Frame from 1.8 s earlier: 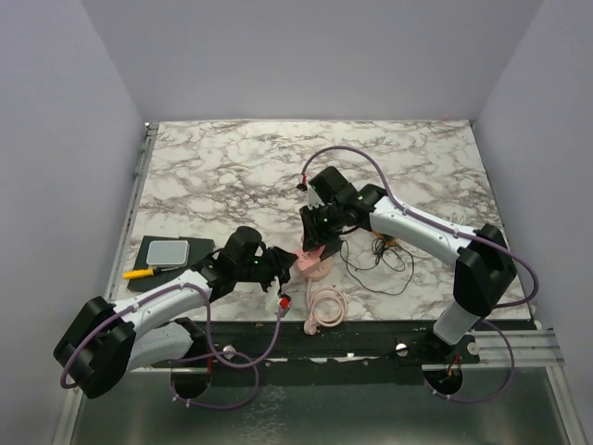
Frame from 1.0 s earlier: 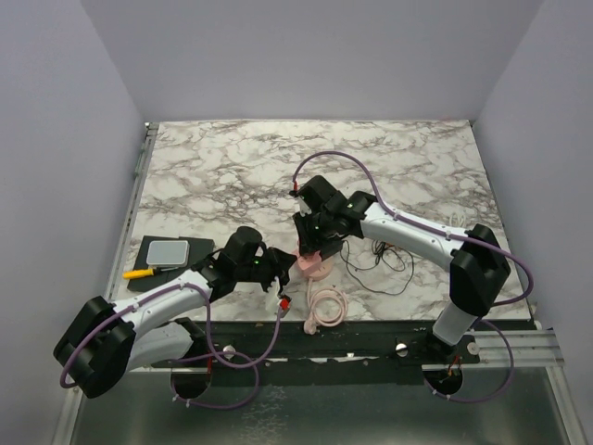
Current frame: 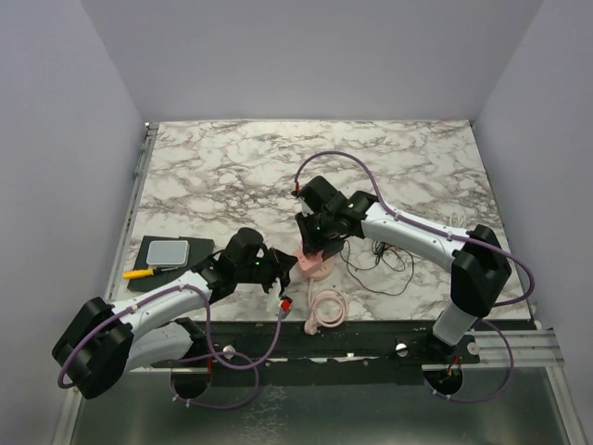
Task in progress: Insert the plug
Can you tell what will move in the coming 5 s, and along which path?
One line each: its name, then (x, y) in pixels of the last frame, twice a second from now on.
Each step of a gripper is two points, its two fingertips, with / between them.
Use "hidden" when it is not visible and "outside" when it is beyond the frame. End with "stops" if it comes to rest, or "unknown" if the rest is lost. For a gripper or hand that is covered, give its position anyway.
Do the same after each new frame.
robot's right gripper: (305, 252)/(310, 250) (306, 253)/(310, 251) (305, 254)/(310, 252) (306, 254)/(310, 252) (306, 254)/(310, 252) (305, 254)/(310, 252) (307, 257)/(311, 254) (306, 258)/(310, 256) (303, 256)/(311, 252) (304, 258)/(316, 250) (312, 262)/(324, 254)

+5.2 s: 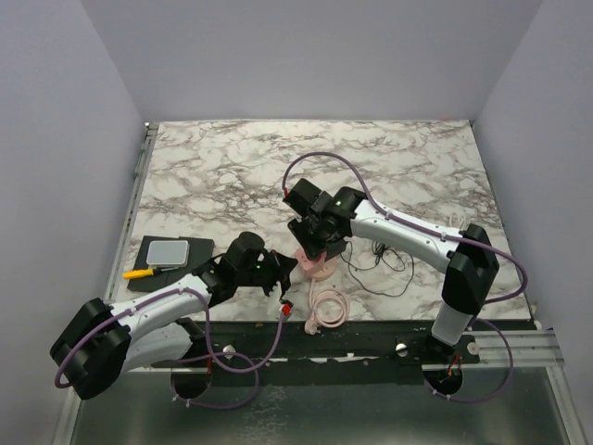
robot's left gripper: (298, 263)/(298, 263) (298, 263)/(298, 263) (298, 262)/(298, 262) (298, 260)/(298, 260) (300, 259)/(300, 259) (300, 258)/(300, 258) (304, 250)/(304, 250) (307, 255)/(307, 255) (308, 256)/(307, 256) (309, 251)/(304, 257) (303, 262)/(296, 268)

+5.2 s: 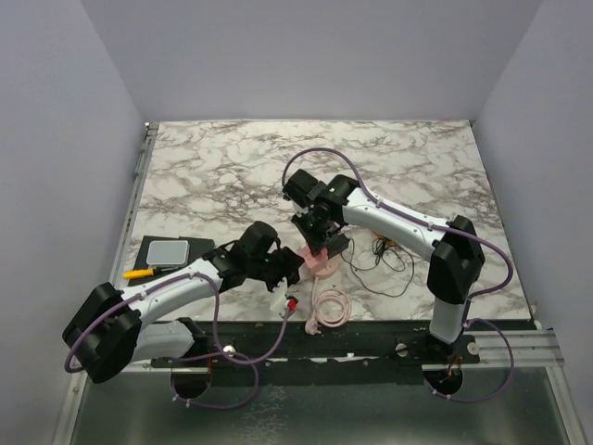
robot's left gripper: (304, 262)/(297, 269) (310, 259)/(304, 266) (307, 262)/(305, 264) (307, 262)/(305, 264) (307, 262)/(305, 264) (307, 262)/(306, 264) (308, 262)/(306, 264) (307, 262)/(306, 264) (307, 263)/(305, 264) (299, 262)/(292, 269) (263, 189)/(271, 221)
robot's right gripper: (314, 254)/(319, 251) (314, 254)/(318, 251) (314, 254)/(318, 251) (313, 254)/(318, 251) (313, 254)/(317, 252) (310, 257)/(315, 254) (312, 256)/(317, 254) (314, 256)/(318, 254) (310, 260)/(326, 250) (305, 241)/(333, 226) (401, 175)/(435, 179)

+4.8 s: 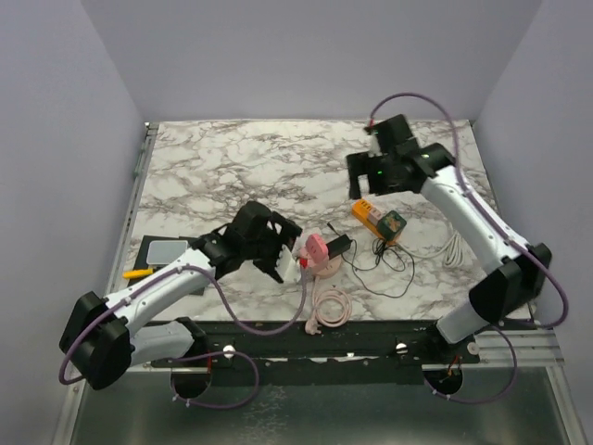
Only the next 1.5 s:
robot's left gripper: (293, 224)/(282, 255) (218, 191)/(243, 206) (204, 210)/(232, 215) (197, 212)/(227, 214)
robot's right gripper: (351, 195)/(384, 189) (430, 191)/(460, 203) (432, 203)/(460, 215) (414, 201)/(445, 206)

